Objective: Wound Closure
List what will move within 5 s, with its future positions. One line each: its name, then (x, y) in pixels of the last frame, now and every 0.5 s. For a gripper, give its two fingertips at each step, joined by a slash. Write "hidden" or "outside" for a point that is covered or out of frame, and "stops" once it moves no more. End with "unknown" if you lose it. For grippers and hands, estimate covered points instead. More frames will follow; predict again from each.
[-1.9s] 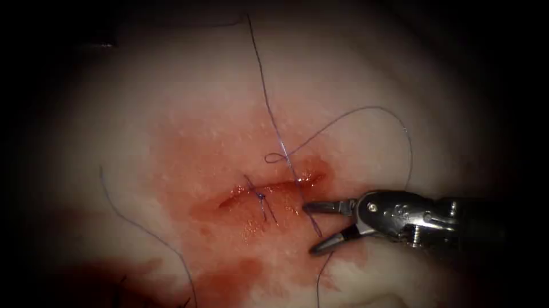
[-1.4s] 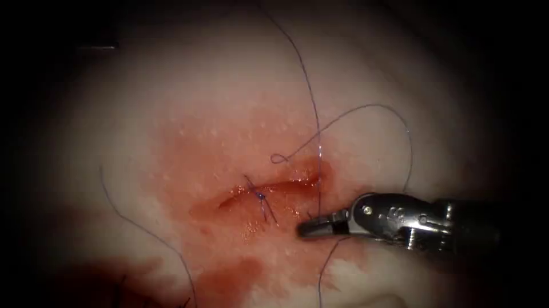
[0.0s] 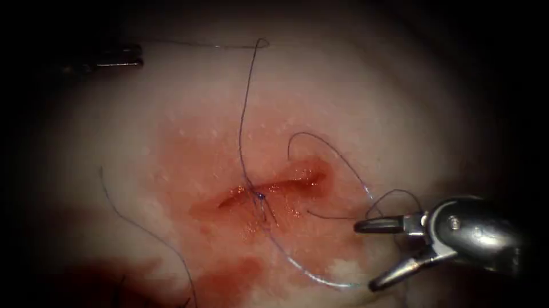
purple suture thread: (283, 171) (269, 177) (256, 183) (253, 184) (260, 186) (278, 169) (300, 146) (293, 128) (308, 130) (316, 133) (289, 111)
curved suture needle: (118, 36) hidden hidden hidden hidden hidden (106, 36) (118, 46) (124, 53) hidden hidden
left gripper: (141, 50)/(142, 62) (125, 44)/(127, 55) (110, 37)/(111, 48) (109, 37)/(109, 47) (117, 40)/(118, 50) (122, 42)/(123, 52) (125, 44)/(126, 55) (139, 55)/(140, 67) (136, 57)/(138, 69) (104, 39)/(105, 49) (99, 41)/(100, 52)
right gripper: (355, 227)/(371, 287) (397, 219)/(415, 282) (439, 212)/(459, 278) (354, 206)/(365, 264) (317, 210)/(325, 259) (317, 237)/(322, 269) (322, 273)/(325, 284) outside outside (375, 268)/(393, 302) (339, 226)/(349, 272)

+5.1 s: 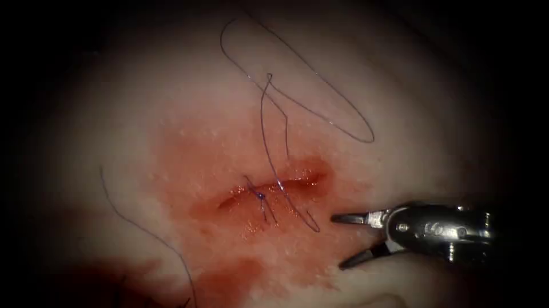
purple suture thread: (283, 107) (284, 116) (286, 124) (287, 133) (289, 125) (290, 117) (290, 114) (290, 111) stops
curved suture needle: hidden hidden hidden hidden hidden (105, 43) (110, 46) (113, 48) (113, 48) (114, 51) (117, 58)
left gripper: (98, 42)/(99, 52) (104, 45)/(106, 55) (111, 48)/(112, 58) (118, 50)/(119, 62) (120, 52)/(122, 64) (123, 54)/(125, 65) (129, 59)/(131, 70) (134, 62)/(136, 75) (134, 63)/(136, 75) (136, 66)/(138, 78) (139, 71)/(141, 84)
right gripper: (332, 218)/(340, 266) (325, 243)/(331, 277) (318, 267)/(323, 288) (311, 292)/(314, 299) (361, 251)/(370, 281) (411, 211)/(426, 262) (354, 163)/(359, 211) (285, 125)/(281, 166) (258, 112)/(253, 138) (251, 109)/(250, 116) (274, 110)/(273, 117)

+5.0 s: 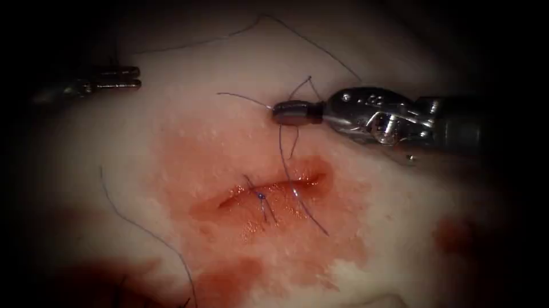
purple suture thread: (292, 107) (296, 107) (313, 107) (330, 94) (330, 94) (330, 94) (330, 94) (330, 94) (324, 107) (317, 120) (309, 128)
curved suture needle: (117, 58) (141, 53) (152, 31) (336, 104) (340, 108) (342, 110) (342, 110) (342, 110) (341, 119) (340, 127) (338, 137)
left gripper: (139, 71)/(141, 84) (162, 67)/(164, 80) (171, 44)/(172, 56) (144, 15)/(148, 59) (189, 30)/(191, 77) (242, 41)/(240, 90) (300, 48)/(292, 96) (326, 60)/(317, 102) (328, 90)/(322, 120) (331, 120)/(327, 138) (325, 143)/(323, 154)
right gripper: (274, 110)/(273, 117) (295, 98)/(286, 137) (340, 125)/(333, 171) (365, 140)/(362, 193) (370, 155)/(371, 210) (371, 167)/(373, 222) (365, 173)/(366, 226) (360, 175)/(362, 228) (335, 180)/(336, 227) (310, 185)/(311, 226) (269, 196)/(273, 235)

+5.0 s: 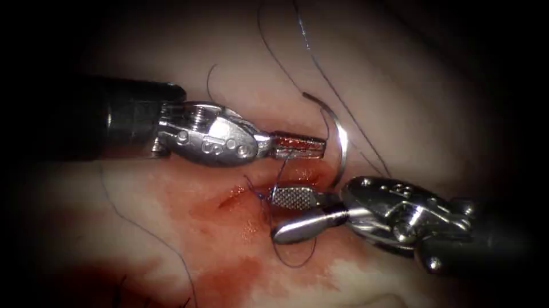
purple suture thread: (309, 128) (312, 131) (315, 136) (319, 145) (323, 153) (326, 164) (326, 177) (326, 180) (322, 180) (322, 181) (320, 187)
curved suture needle: (338, 137) (339, 142) (340, 154) (341, 178) (341, 203) (341, 219) (339, 223) (341, 217) (337, 212) stops
left gripper: (325, 143)/(323, 154) (328, 152)/(325, 163) (316, 143)/(314, 153) (283, 113)/(281, 121) (250, 84)/(249, 89) (242, 59)/(242, 65) (272, 42)/(273, 54) (266, 43)/(268, 55) (255, 44)/(256, 56) (259, 54)/(261, 65) (259, 61)/(260, 72)
right gripper: (269, 196)/(273, 235) (258, 206)/(260, 232) (267, 232)/(269, 239) (271, 244)/(273, 252) (275, 257)/(277, 264) (275, 266)/(278, 273) (270, 270)/(273, 277) (270, 246)/(287, 286) (346, 260)/(368, 307) outside outside

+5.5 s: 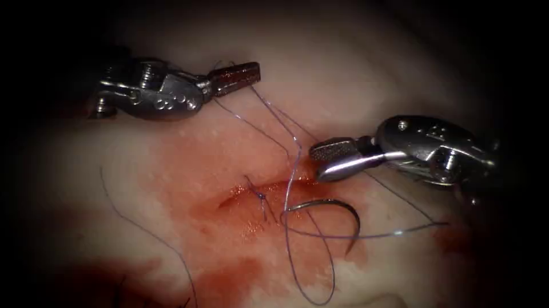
purple suture thread: (319, 193) (319, 189) (323, 183) (329, 180) (338, 180) (331, 180) (342, 168) (341, 169) (339, 171) (348, 165) (352, 172)
curved suture needle: (336, 214) (348, 198) (371, 168) (399, 136) (431, 103) (376, 180) (381, 178) (382, 178) (382, 178) (383, 179) (389, 186)
left gripper: (258, 67)/(260, 78) (252, 68)/(254, 79) (249, 71)/(251, 82) (254, 80)/(256, 90) (265, 94)/(267, 104) (305, 76)/(306, 86) (313, 66)/(314, 78) (314, 71)/(316, 81) (315, 78)/(316, 89) (302, 111)/(303, 119) (297, 136)/(299, 145)
right gripper: (310, 152)/(317, 177) (321, 166)/(327, 200) (337, 154)/(341, 173) (368, 121)/(370, 132) (411, 68)/(412, 78) (440, 68)/(437, 105) (430, 52)/(434, 85) (345, 94)/(348, 113) (266, 131)/(265, 139) (280, 87)/(271, 118) (296, 75)/(279, 115)

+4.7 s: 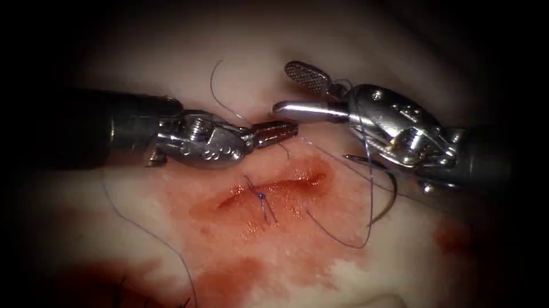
purple suture thread: (352, 163) (352, 180) (343, 188) (316, 205) (305, 201) (310, 199) (315, 197) (313, 196) (310, 194) (307, 194) (307, 198)
curved suture needle: (383, 180) (395, 192) (388, 193) (336, 222) (319, 236) (325, 242) (330, 247) (333, 252) (337, 258) (343, 265) (352, 271)
left gripper: (296, 126)/(297, 133) (298, 145)/(300, 155) (289, 131)/(291, 142) (300, 110)/(301, 120) (303, 114)/(304, 124) (300, 134)/(301, 144) (297, 154)/(298, 163) (295, 160)/(295, 169) (289, 164)/(290, 175) (277, 178)/(279, 189) (273, 194)/(274, 206)
right gripper: (287, 67)/(274, 109) (304, 83)/(284, 121) (293, 125)/(280, 164) (262, 174)/(258, 217) (253, 169)/(256, 210) (273, 140)/(270, 176) (293, 111)/(284, 143) (303, 116)/(292, 144) (306, 125)/(294, 149) (301, 116)/(285, 142) (305, 103)/(281, 139)

